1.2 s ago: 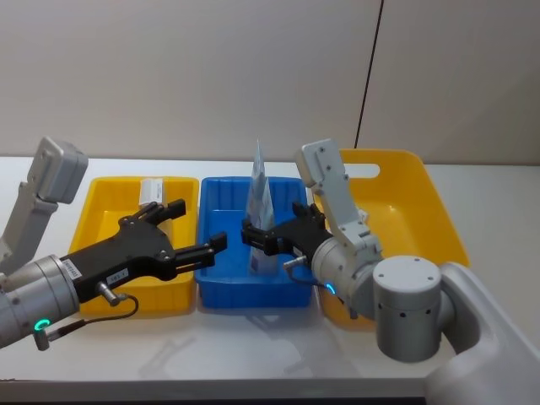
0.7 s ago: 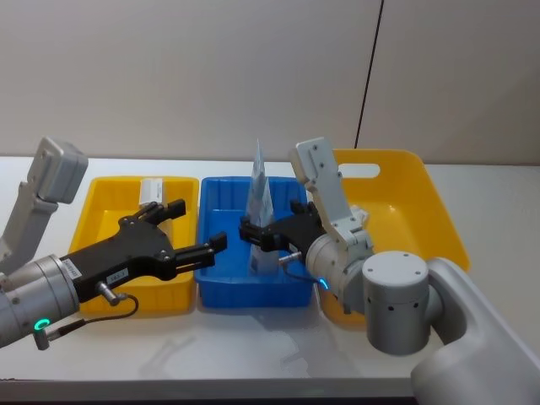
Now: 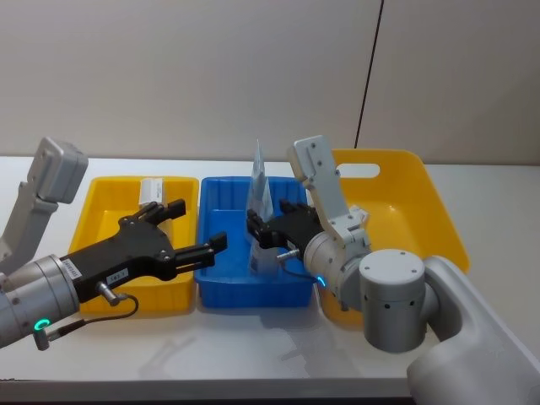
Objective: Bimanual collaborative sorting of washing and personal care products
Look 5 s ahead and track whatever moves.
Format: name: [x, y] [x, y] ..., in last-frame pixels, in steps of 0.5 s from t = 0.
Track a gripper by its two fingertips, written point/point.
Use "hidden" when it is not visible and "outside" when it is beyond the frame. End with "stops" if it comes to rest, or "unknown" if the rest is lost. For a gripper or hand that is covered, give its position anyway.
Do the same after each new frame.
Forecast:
white and light blue tube: [264, 230] [264, 230] [264, 228] [268, 207] [282, 166] [305, 132] [338, 128] [373, 145] [392, 182] [395, 235] [398, 278]
robot's right gripper: [251, 211]/[279, 201] [263, 208]/[269, 206] [266, 207]/[268, 207] [275, 178]/[277, 178] [293, 117]/[295, 117] [322, 89]/[323, 89] [356, 90]/[358, 89] [390, 111]/[391, 110] [409, 145]/[410, 144] [408, 158]/[422, 153] [398, 165]/[435, 152]

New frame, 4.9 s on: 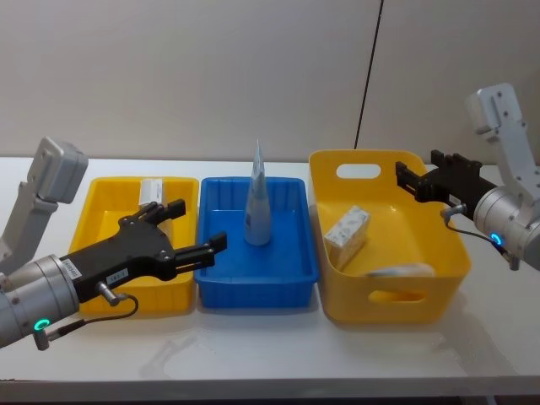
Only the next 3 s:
robot's right gripper: [400, 164]/[432, 153] [393, 169]/[442, 152] [376, 185]/[421, 164] [352, 221]/[392, 193] [335, 249]/[372, 214] [329, 258]/[365, 222] [328, 261]/[363, 224]

